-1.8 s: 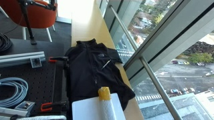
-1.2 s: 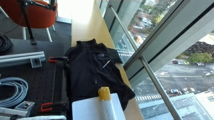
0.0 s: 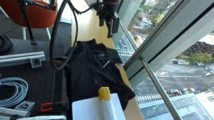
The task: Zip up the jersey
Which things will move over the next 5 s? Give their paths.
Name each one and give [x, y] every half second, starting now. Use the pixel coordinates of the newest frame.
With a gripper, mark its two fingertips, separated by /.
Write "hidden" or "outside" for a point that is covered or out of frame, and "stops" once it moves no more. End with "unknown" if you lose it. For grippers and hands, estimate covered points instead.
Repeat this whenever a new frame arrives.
gripper: [109, 37]/[102, 26] [105, 58]/[99, 48] [102, 70]/[96, 60] [99, 77]/[93, 67] [98, 80]/[92, 70] [99, 82]/[93, 73] [99, 81]/[95, 75] [97, 80]/[96, 78] [97, 79]/[96, 79] [98, 77]/[98, 76] [97, 73]/[97, 73]

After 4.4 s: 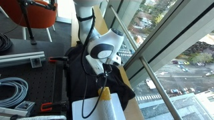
gripper: [98, 77]/[98, 77] [97, 74]/[97, 74] [97, 70]/[97, 69] [97, 64]/[96, 64] [94, 59]/[94, 58] [93, 52]/[92, 52] [89, 48]/[88, 47] [87, 43]/[87, 42] [87, 41]/[86, 40] [86, 40]/[85, 40] [89, 40]/[89, 40]

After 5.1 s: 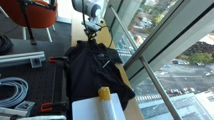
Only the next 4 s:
gripper: [90, 41]/[89, 40] [88, 43]/[88, 43] [85, 43]/[84, 42] [87, 46]/[86, 46] [90, 48]/[86, 46] [98, 43]/[89, 38] [109, 34]/[99, 27] [115, 20]/[104, 9] [119, 16]/[108, 4]

